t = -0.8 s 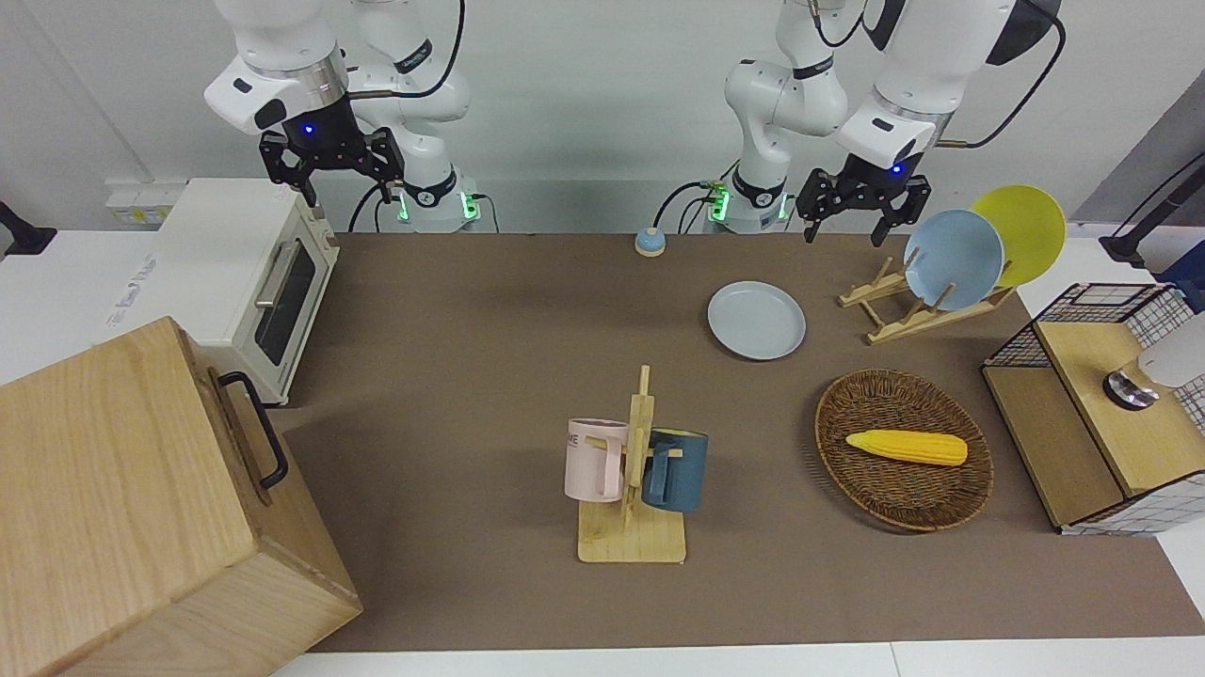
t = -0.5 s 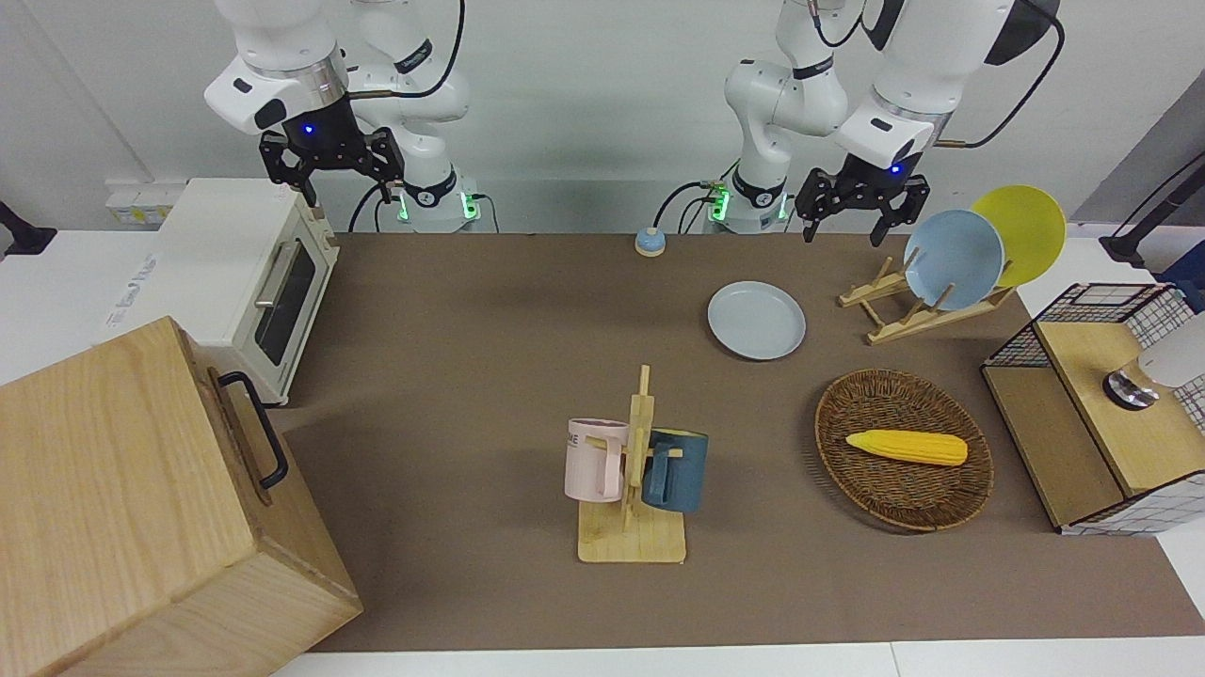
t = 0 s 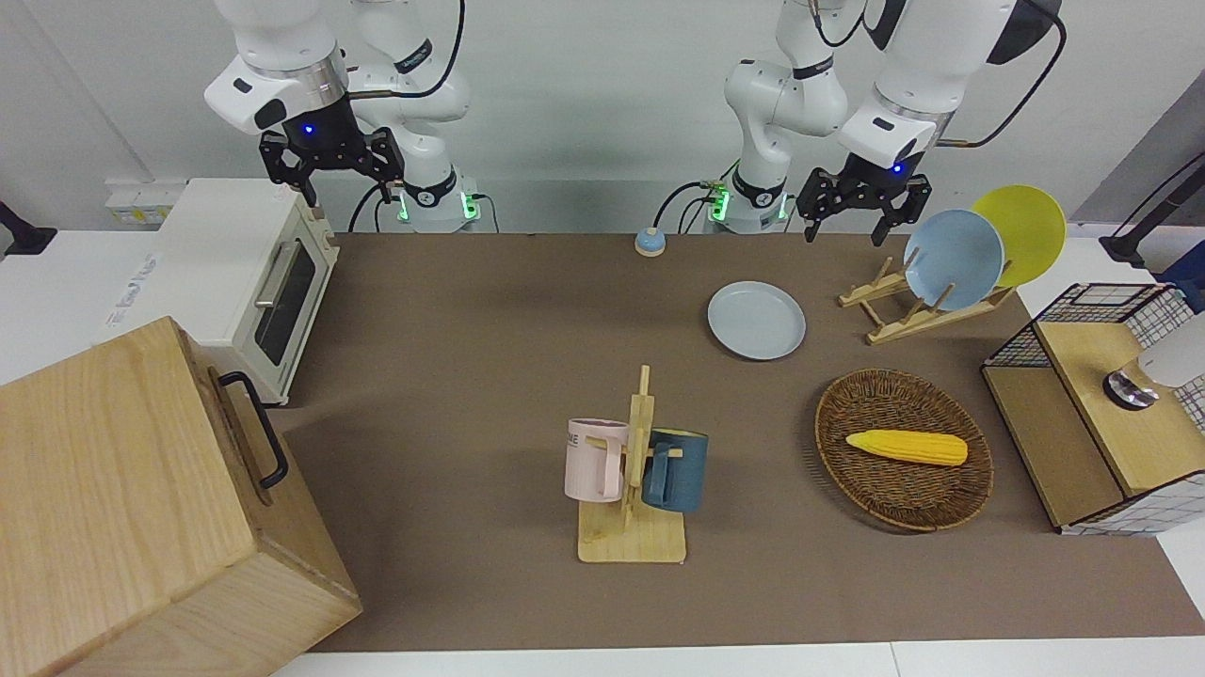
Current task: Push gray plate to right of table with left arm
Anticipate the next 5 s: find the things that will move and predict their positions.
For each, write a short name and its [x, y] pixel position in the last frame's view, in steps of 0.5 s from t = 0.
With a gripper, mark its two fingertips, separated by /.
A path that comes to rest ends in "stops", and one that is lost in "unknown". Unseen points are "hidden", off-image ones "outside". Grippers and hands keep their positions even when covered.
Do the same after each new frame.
gray plate: [757, 320] [757, 320] [757, 320] [757, 320] [757, 320] [757, 320] [757, 320] [755, 320] [725, 320] [675, 317] [625, 317]
robot's left gripper: [812, 237]/[873, 240] [809, 238]/[870, 241] [782, 276]/[837, 277] [803, 310]/[852, 309] [795, 331]/[841, 331] [798, 323]/[842, 328] [795, 316]/[833, 320] [788, 317]/[814, 320] [781, 318]/[782, 318] [721, 313]/[722, 313] [667, 306]/[668, 306]

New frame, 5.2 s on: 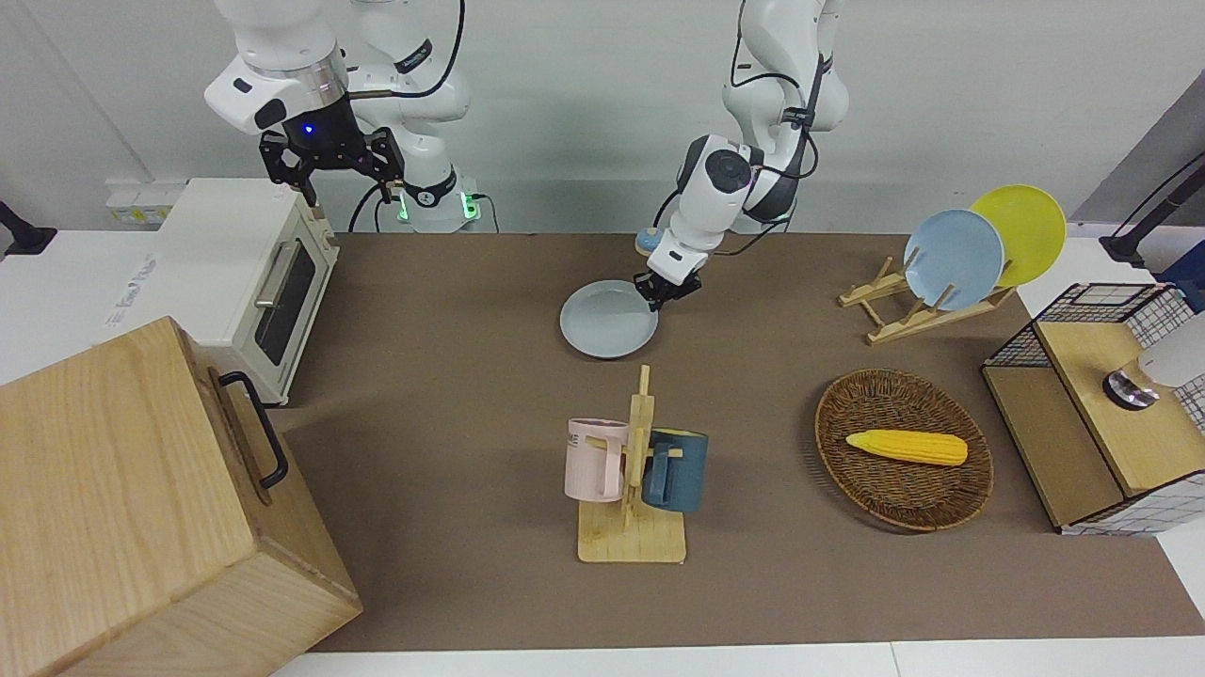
gray plate: [608, 318] [573, 321] [541, 322] [511, 322] [499, 323] stops
robot's left gripper: [652, 309]/[653, 309] [614, 311]/[615, 311] [578, 307]/[579, 307] [556, 310]/[557, 310] [536, 313]/[550, 312] [534, 315]/[576, 313] [614, 325]/[659, 323] [703, 335]/[749, 334] [773, 320]/[822, 319] [814, 273]/[869, 272] [839, 239]/[895, 236]

